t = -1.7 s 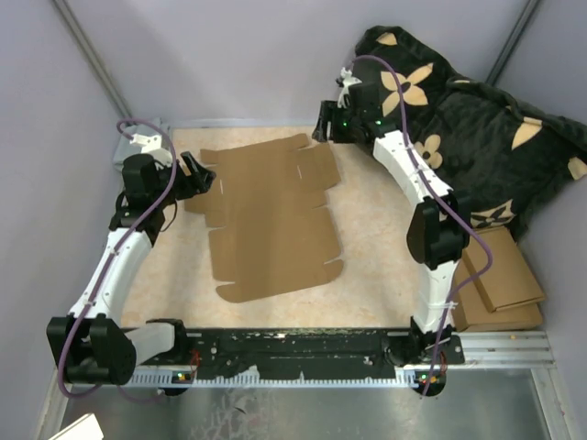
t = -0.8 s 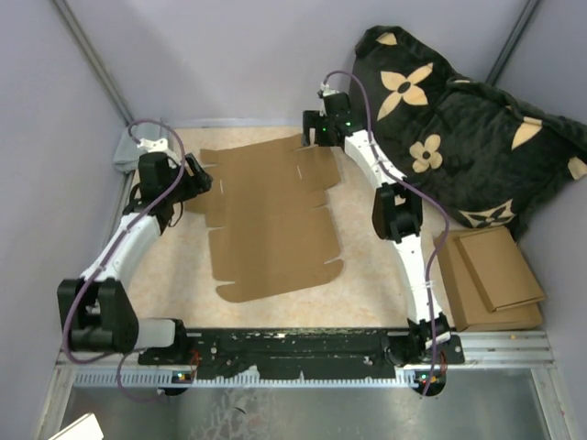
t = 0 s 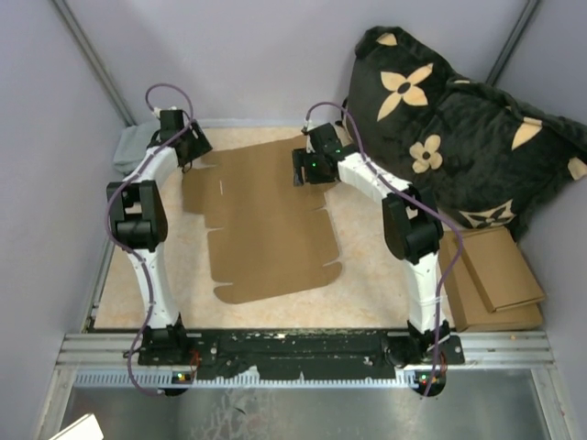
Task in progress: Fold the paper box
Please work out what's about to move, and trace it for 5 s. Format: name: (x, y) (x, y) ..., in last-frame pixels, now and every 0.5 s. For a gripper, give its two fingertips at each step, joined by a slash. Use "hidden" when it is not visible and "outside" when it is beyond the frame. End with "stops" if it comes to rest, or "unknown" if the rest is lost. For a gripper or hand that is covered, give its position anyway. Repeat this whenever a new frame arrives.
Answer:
brown cardboard box blank: (266, 216) (266, 216) (266, 216) (266, 220) (269, 243) (271, 258) stops
robot's left gripper: (191, 158)/(209, 148) (193, 163)/(211, 155) (202, 163)/(212, 158) (211, 155)/(211, 155) (215, 174)/(215, 174) (221, 183)/(221, 183) (220, 184)/(220, 184) (221, 185)/(221, 185) (221, 185)/(226, 184) (225, 177)/(230, 176) (229, 179)/(234, 178)
robot's right gripper: (297, 183)/(316, 181) (296, 172)/(314, 170) (291, 190)/(305, 188) (297, 213)/(309, 211) (297, 212)/(316, 208) (305, 150)/(327, 151) (308, 185)/(328, 187) (306, 182)/(323, 183) (302, 178)/(319, 179) (292, 165)/(308, 166) (287, 179)/(304, 180)

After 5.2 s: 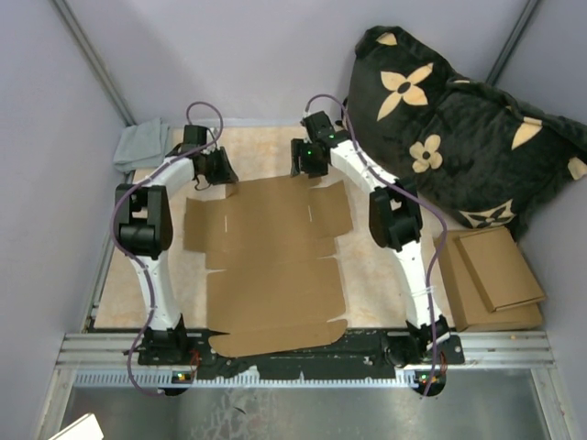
brown cardboard box blank: (271, 261) (271, 261) (271, 261) (270, 261) (270, 261) (271, 262) (272, 259) (272, 258) (272, 258) (272, 258) (276, 248)
robot's left gripper: (232, 181)/(237, 179) (234, 184)/(239, 181) (228, 178)/(235, 176) (228, 182)/(235, 180) (230, 182)/(236, 180) (233, 189)/(238, 187) (234, 182)/(241, 179) (210, 191)/(223, 186) (207, 237)/(221, 232) (204, 243)/(217, 238) (205, 242)/(218, 236)
robot's right gripper: (293, 176)/(309, 176) (314, 162)/(330, 164) (324, 174)/(328, 175) (314, 179)/(319, 179) (292, 173)/(298, 173) (289, 180)/(295, 181) (288, 173)/(305, 174) (323, 176)/(342, 178) (323, 239)/(342, 241) (323, 242)/(337, 243) (325, 221)/(326, 221)

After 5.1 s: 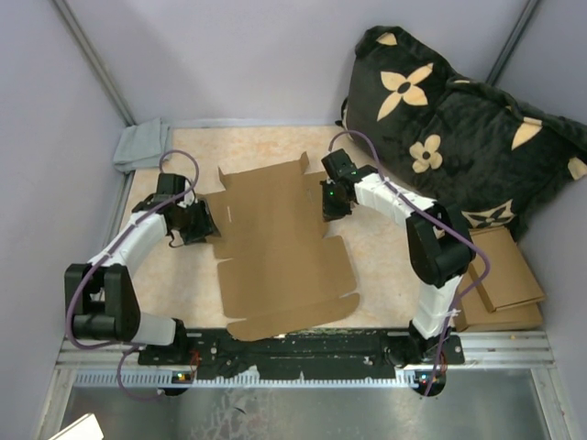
robot's left gripper: (206, 240)/(219, 234) (210, 243)/(223, 237) (213, 244)/(223, 239) (225, 232)/(233, 228) (245, 234)/(253, 230) (246, 234)/(254, 230) (246, 234)/(254, 230) (235, 190)/(247, 186) (212, 164)/(222, 160) (222, 170)/(222, 170) (219, 171)/(219, 171)
robot's right gripper: (326, 219)/(326, 219) (324, 215)/(325, 215) (324, 215)/(324, 215) (321, 216)/(323, 216) (313, 225)/(321, 225) (307, 221)/(316, 221) (300, 228)/(309, 227) (299, 189)/(315, 188) (328, 174)/(346, 173) (329, 177)/(347, 175) (325, 168)/(343, 167)

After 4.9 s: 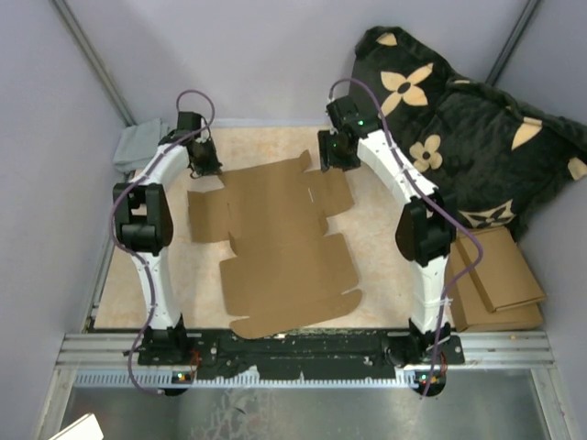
brown cardboard box blank: (279, 243) (279, 222) (277, 221) (282, 228) (290, 233) (288, 219) (291, 218) (292, 222) (293, 226) (292, 231) (282, 239)
robot's left gripper: (220, 172)/(220, 172) (223, 147)/(223, 147) (224, 147)/(224, 147) (226, 161)/(226, 161) (219, 158)/(227, 162) (202, 133)/(217, 138) (209, 152)/(217, 152) (228, 174)/(235, 175) (229, 184)/(235, 184) (232, 185)/(234, 185) (223, 190)/(223, 190)
robot's right gripper: (326, 170)/(343, 169) (322, 155)/(342, 154) (331, 168)/(344, 167) (332, 166)/(345, 165) (341, 170)/(341, 170) (328, 151)/(329, 151) (330, 159)/(330, 158) (327, 162)/(328, 162) (326, 164)/(327, 164) (325, 167)/(326, 167) (320, 166)/(335, 165)

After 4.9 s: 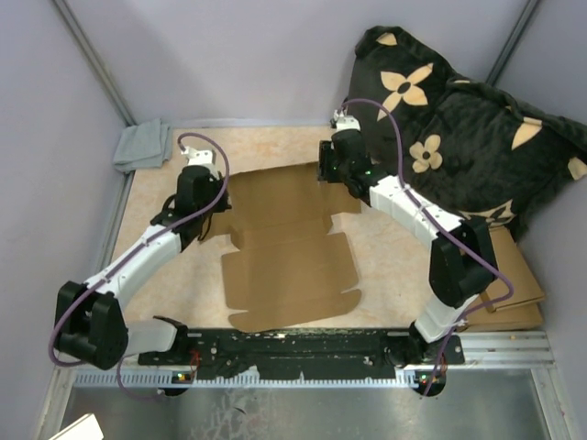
brown cardboard box blank: (284, 241) (262, 220) (261, 218) (263, 221) (267, 226) (271, 232) (269, 235) (266, 236) stops
robot's left gripper: (226, 192)/(226, 192) (212, 178)/(212, 178) (213, 174)/(213, 174) (216, 179)/(216, 179) (216, 185)/(216, 185) (217, 195)/(217, 195) (215, 192)/(215, 192) (215, 193)/(215, 193) (215, 193)/(215, 193) (216, 194)/(216, 194) (213, 203)/(213, 203)
robot's right gripper: (319, 168)/(332, 168) (365, 137)/(380, 140) (343, 177)/(353, 176) (329, 185)/(337, 183) (317, 190)/(324, 187) (310, 195)/(317, 190) (339, 170)/(347, 165) (345, 178)/(352, 175) (329, 187)/(335, 183) (316, 194)/(321, 189) (310, 197)/(317, 192)

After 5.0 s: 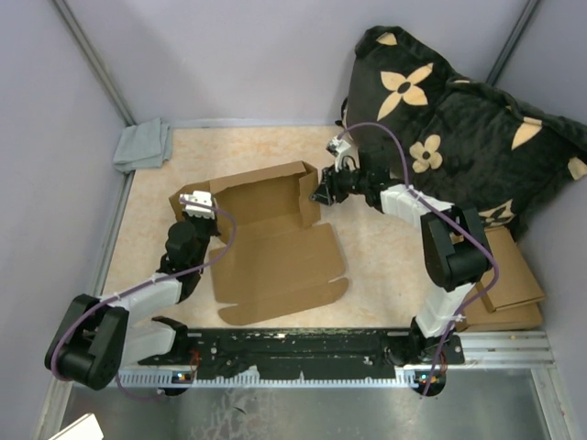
brown cardboard box blank: (265, 241) (265, 240) (266, 237) (268, 233) (269, 231) (269, 233) (269, 238) (268, 242) (260, 250) (253, 257) (252, 260)
robot's left gripper: (213, 203)/(213, 203) (215, 203)/(215, 203) (216, 203)/(216, 203) (217, 204)/(217, 204) (217, 204)/(217, 204) (205, 195)/(222, 199) (220, 122)/(233, 123) (244, 156)/(250, 156) (247, 159)/(251, 160) (246, 164)/(249, 165) (245, 168)/(248, 169)
robot's right gripper: (310, 197)/(317, 192) (300, 197)/(307, 190) (294, 194)/(303, 187) (294, 183)/(296, 182) (298, 177)/(299, 177) (300, 182)/(301, 182) (298, 186)/(299, 185) (293, 191)/(297, 188) (285, 206)/(291, 201) (288, 222)/(294, 217) (280, 222)/(288, 216)

